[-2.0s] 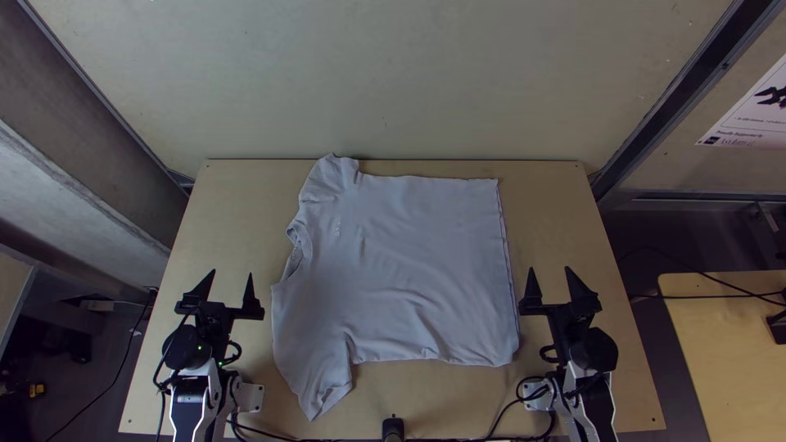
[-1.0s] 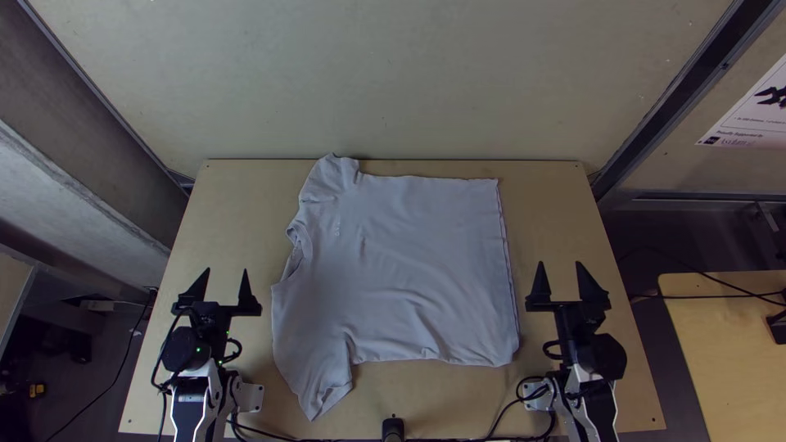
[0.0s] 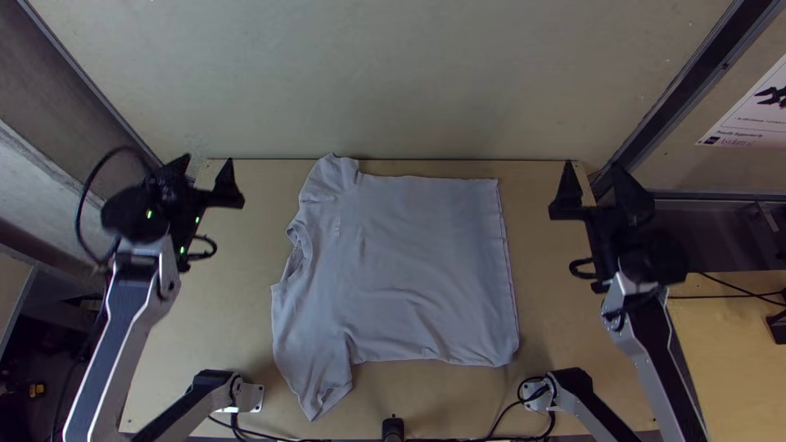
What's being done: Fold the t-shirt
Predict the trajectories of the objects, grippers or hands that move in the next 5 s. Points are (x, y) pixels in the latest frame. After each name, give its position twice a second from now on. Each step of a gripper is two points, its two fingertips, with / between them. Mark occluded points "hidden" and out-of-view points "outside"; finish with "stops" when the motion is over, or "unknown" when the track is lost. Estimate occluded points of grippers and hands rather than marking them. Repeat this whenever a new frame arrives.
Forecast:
robot's left gripper: (189, 154)/(237, 159) (222, 133)/(263, 136) (250, 141)/(284, 140) (275, 160)/(305, 160) (287, 175)/(316, 176) (292, 176)/(320, 178) (296, 176)/(324, 178) (295, 176)/(323, 178) (295, 176)/(323, 178) (292, 173)/(320, 176) (275, 157)/(304, 157)
robot's right gripper: (563, 159)/(612, 159) (536, 130)/(578, 131) (516, 131)/(552, 136) (504, 146)/(536, 153) (500, 160)/(530, 167) (499, 161)/(529, 169) (493, 166)/(521, 174) (485, 172)/(511, 181) (479, 173)/(505, 182) (479, 173)/(505, 182) (478, 159)/(504, 169)

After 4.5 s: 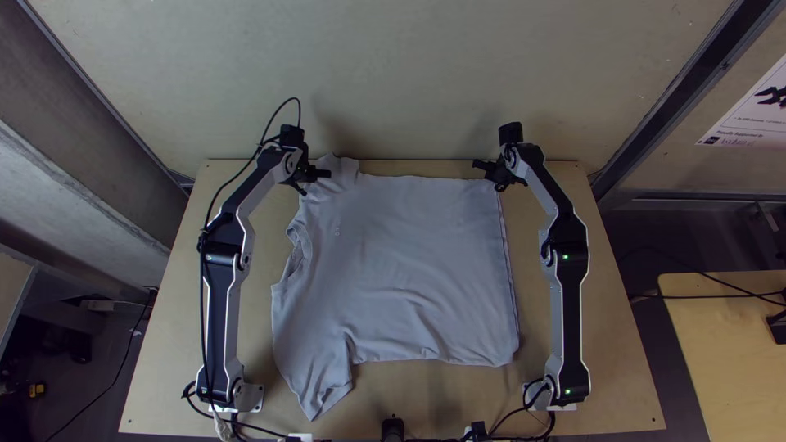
robot's left gripper: (292, 173)/(320, 176) (275, 157)/(304, 157) (278, 154)/(302, 155) (284, 160)/(284, 160) (281, 178)/(281, 178) (277, 197)/(277, 197) (272, 213)/(272, 213) (275, 236)/(275, 236) (259, 252)/(290, 253) (244, 239)/(278, 243) (251, 305)/(286, 315)
robot's right gripper: (479, 173)/(505, 182) (478, 159)/(504, 169) (479, 161)/(504, 171) (484, 161)/(511, 170) (485, 175)/(514, 183) (488, 192)/(519, 199) (491, 208)/(523, 214) (491, 223)/(522, 228) (501, 218)/(533, 223) (528, 210)/(564, 217) (533, 232)/(572, 238)

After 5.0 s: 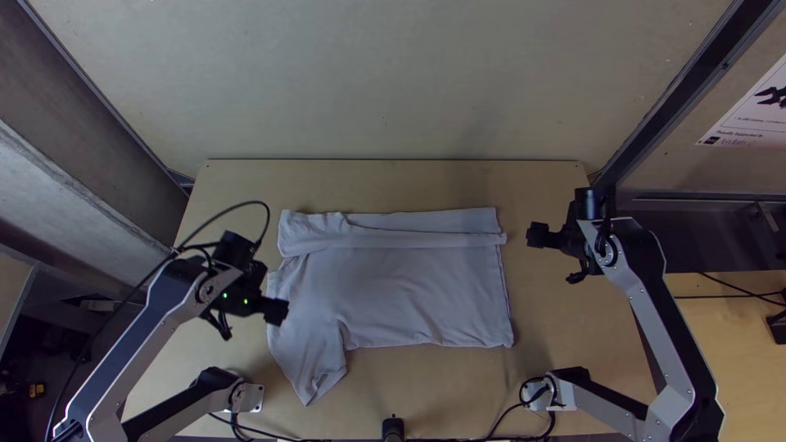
light grey t-shirt: (382, 285) (382, 285) (382, 285) (382, 285) (382, 285) (382, 285) (383, 283) (384, 281) (385, 273) (386, 263) (387, 253)
robot's left gripper: (251, 305)/(286, 315) (254, 354)/(289, 368) (265, 357)/(297, 373) (267, 360)/(297, 378) (272, 358)/(301, 378) (274, 356)/(303, 376) (275, 355)/(303, 374) (268, 340)/(299, 355) (251, 326)/(282, 339) (264, 302)/(264, 302) (262, 265)/(262, 265)
robot's right gripper: (533, 232)/(572, 238) (524, 248)/(562, 252) (518, 263)/(556, 265) (513, 280)/(549, 281) (505, 299)/(539, 297) (497, 330)/(530, 324) (489, 343)/(521, 336) (488, 337)/(520, 331) (493, 324)/(526, 319) (493, 304)/(526, 300) (490, 266)/(522, 264)

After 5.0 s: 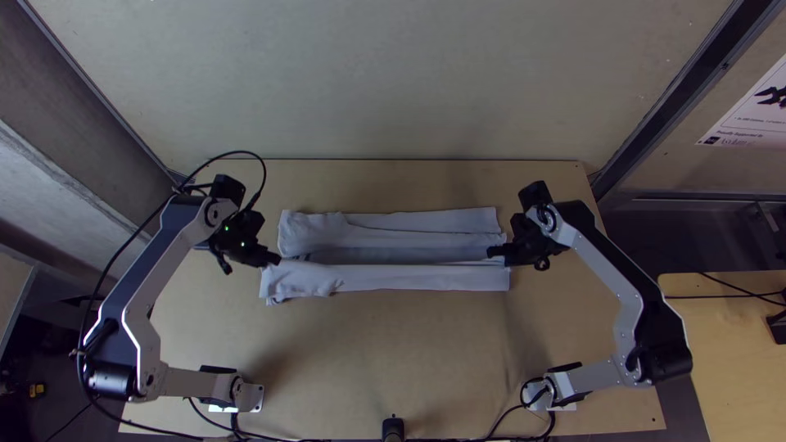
light grey t-shirt: (387, 253) (386, 248) (386, 244) (386, 243) (386, 243) (386, 243) (386, 243) (386, 243) (386, 243) (331, 244) (313, 245)
robot's left gripper: (262, 265)/(262, 265) (270, 239)/(270, 239) (278, 217)/(278, 217) (271, 217)/(298, 219) (256, 213)/(278, 204) (256, 246)/(270, 230) (264, 253)/(276, 238) (295, 250)/(309, 238) (296, 250)/(319, 242) (237, 249)/(266, 245) (149, 234)/(186, 236)
robot's right gripper: (490, 266)/(522, 264) (482, 238)/(513, 236) (480, 224)/(509, 224) (484, 229)/(513, 229) (509, 203)/(542, 206) (521, 206)/(557, 210) (523, 220)/(560, 224) (517, 220)/(553, 222) (512, 229)/(547, 232) (506, 233)/(541, 237) (503, 239)/(537, 244)

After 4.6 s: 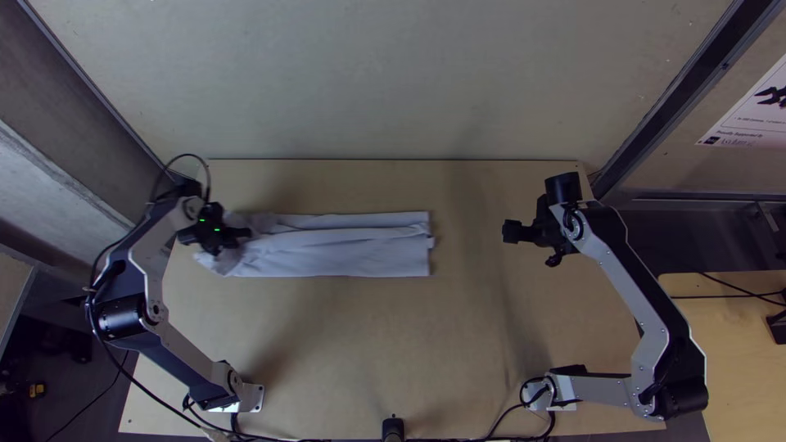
robot's left gripper: (217, 248)/(248, 244) (150, 227)/(187, 233) (195, 197)/(232, 216) (255, 215)/(287, 235) (293, 233)/(324, 249) (365, 233)/(394, 233) (341, 222)/(373, 226) (258, 177)/(296, 183) (167, 192)/(217, 195) (165, 244)/(216, 245) (190, 260)/(235, 261)
robot's right gripper: (505, 234)/(539, 238) (503, 238)/(537, 243) (505, 237)/(540, 243) (510, 242)/(544, 248) (515, 250)/(550, 257) (505, 264)/(539, 269) (513, 244)/(548, 250) (567, 165)/(612, 169) (623, 198)/(687, 198) (582, 246)/(638, 244) (541, 264)/(582, 262)

